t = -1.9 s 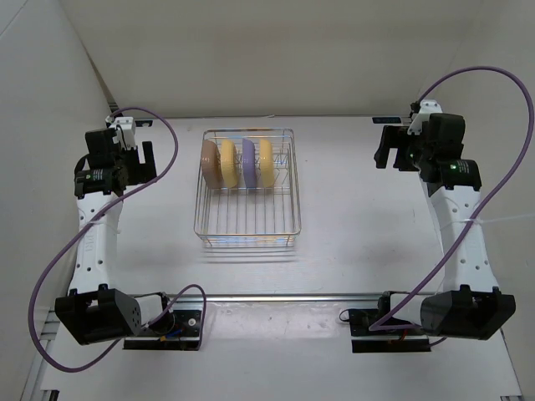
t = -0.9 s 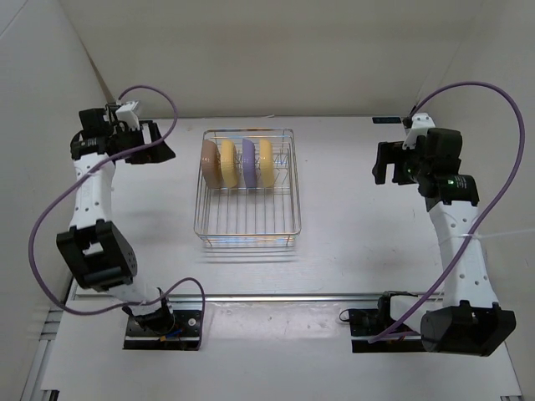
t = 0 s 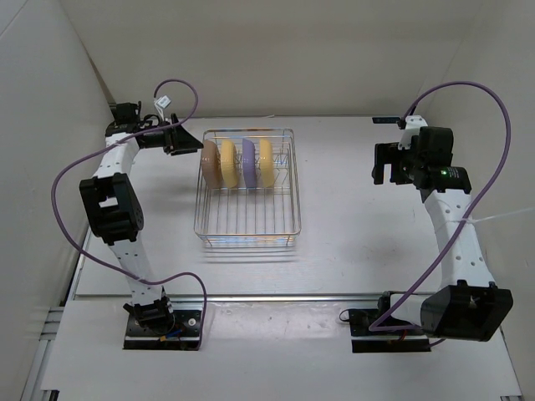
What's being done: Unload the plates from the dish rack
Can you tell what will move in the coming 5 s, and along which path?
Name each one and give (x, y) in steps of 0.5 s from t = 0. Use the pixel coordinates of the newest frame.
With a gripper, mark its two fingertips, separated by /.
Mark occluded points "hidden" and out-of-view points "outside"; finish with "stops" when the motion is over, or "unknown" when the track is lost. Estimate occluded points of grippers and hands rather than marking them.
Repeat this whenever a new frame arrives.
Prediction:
robot's left gripper: (197, 150)/(203, 145) (202, 152)/(208, 147) (205, 155)/(210, 152) (207, 154)/(209, 153) (208, 154)/(209, 153) (210, 152)/(210, 152) (209, 153)/(210, 153) (209, 152)/(209, 151) (206, 151)/(206, 150) (203, 147)/(203, 147) (199, 147)/(199, 146)

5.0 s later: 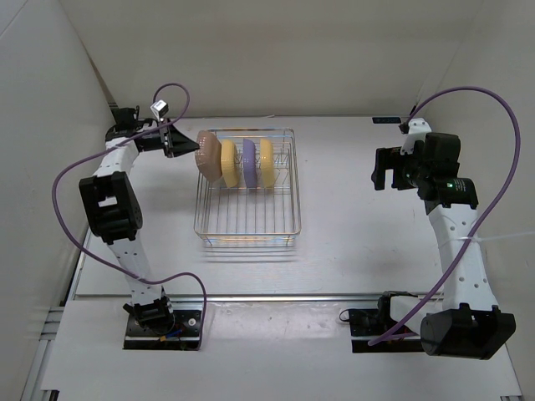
brown square plate: (209, 155) (207, 154) (198, 149) (192, 137) (225, 131) (256, 154) (288, 174) (304, 168) (307, 166) (309, 164) (319, 158)
robot's left gripper: (199, 147)/(199, 146) (195, 146)/(195, 145) (187, 143)/(187, 143) (183, 132)/(183, 132) (221, 138)/(221, 138) (262, 187)/(262, 187) (287, 202)/(287, 202) (304, 195)/(304, 195) (306, 194)/(306, 194) (307, 190)/(307, 191) (304, 180)/(305, 199)
robot's right gripper: (374, 176)/(405, 172) (373, 176)/(404, 172) (373, 176)/(404, 172) (372, 176)/(403, 172) (369, 173)/(400, 167) (359, 150)/(386, 147) (330, 152)/(353, 144) (324, 166)/(341, 159) (331, 161)/(331, 161) (332, 157)/(332, 157) (346, 154)/(346, 154)

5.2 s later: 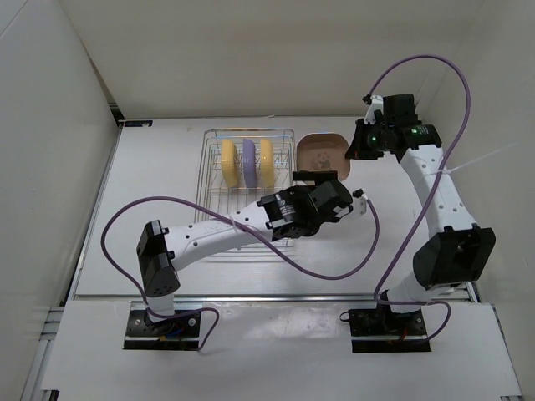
brown square plate: (324, 156) (338, 159) (345, 166) (343, 169) stops
robot's left gripper: (302, 171)/(305, 199) (246, 119)/(266, 144) (207, 116)/(233, 129) (209, 125)/(234, 137) (203, 136)/(228, 145) (205, 143)/(221, 141) (214, 155)/(224, 145) (217, 154)/(224, 145) (225, 153)/(231, 147) (228, 151)/(230, 150) (230, 151)/(230, 151)
robot's right gripper: (347, 155)/(347, 155) (360, 157)/(360, 157) (365, 164)/(365, 164) (364, 167)/(365, 167) (356, 160)/(376, 163) (367, 142)/(393, 142) (360, 167)/(384, 167) (358, 169)/(382, 169) (357, 171)/(381, 171) stops

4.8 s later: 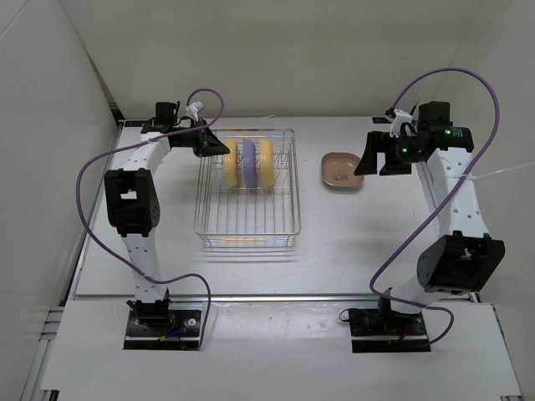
yellow square plate: (231, 163) (231, 162) (231, 161) (231, 157) (226, 151) (213, 141) (200, 133) (212, 151) (255, 180) (291, 197) (309, 207)
robot's left gripper: (229, 152)/(229, 152) (228, 150)/(228, 150) (227, 148)/(227, 148) (225, 144)/(225, 144) (222, 140)/(222, 140) (210, 133)/(210, 133) (202, 122)/(202, 122) (223, 168)/(223, 168) (252, 210)/(252, 210) (277, 224)/(277, 224) (295, 231)/(295, 231)
robot's right gripper: (356, 173)/(379, 173) (355, 174)/(378, 174) (354, 174)/(377, 175) (354, 176)/(377, 177) (353, 176)/(376, 177) (351, 177)/(374, 177) (350, 173)/(373, 172) (346, 174)/(370, 166) (343, 179)/(368, 165) (326, 190)/(345, 169) (322, 193)/(338, 174)

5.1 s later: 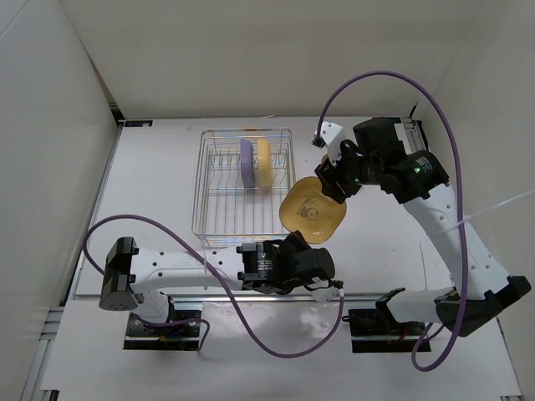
yellow square plate: (313, 210) (315, 210) (315, 210) (324, 185) (337, 154) (339, 148) (342, 150) (343, 159) (342, 166) stops
robot's left gripper: (298, 234)/(298, 234) (301, 234)/(301, 234) (302, 232)/(300, 234) (313, 201)/(298, 227) (214, 111)/(228, 139) (173, 119)/(201, 134) (177, 120)/(206, 132) (173, 119)/(204, 132) (174, 120)/(204, 133) (183, 132)/(212, 143) (212, 146)/(229, 145)
robot's right gripper: (323, 191)/(335, 176) (326, 193)/(332, 185) (330, 190)/(330, 190) (349, 172)/(349, 172) (360, 154)/(360, 154) (360, 153)/(360, 153) (361, 155)/(361, 155) (361, 163)/(361, 163) (358, 164)/(364, 165) (352, 158)/(376, 161) (358, 158)/(384, 158)

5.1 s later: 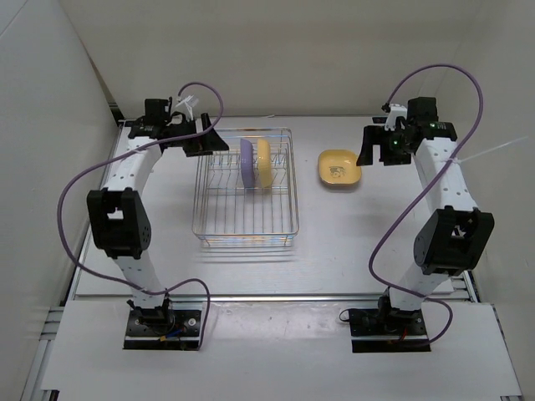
purple square plate: (247, 163) (247, 163) (247, 163) (247, 163) (248, 162) (249, 159) (248, 154) (242, 150) (235, 145) (237, 136) (255, 144)
wire dish rack: (246, 187) (246, 187) (246, 187) (246, 187) (246, 187) (246, 187) (246, 187) (241, 186) (234, 187) stops
robot's left gripper: (214, 153)/(229, 148) (229, 158)/(239, 149) (239, 159)/(247, 152) (244, 159)/(247, 155) (246, 157)/(247, 157) (249, 156)/(249, 156) (246, 149)/(246, 149) (236, 145)/(236, 145) (232, 140)/(232, 140) (223, 103)/(223, 103) (244, 195)/(244, 195)
robot's right gripper: (358, 164)/(384, 163) (358, 170)/(384, 170) (358, 170)/(384, 170) (357, 173)/(382, 172) (356, 173)/(381, 173) (356, 174)/(380, 174) (356, 173)/(381, 173) (356, 175)/(380, 175) (356, 175)/(380, 175) (353, 175)/(377, 174) (345, 165)/(370, 159)

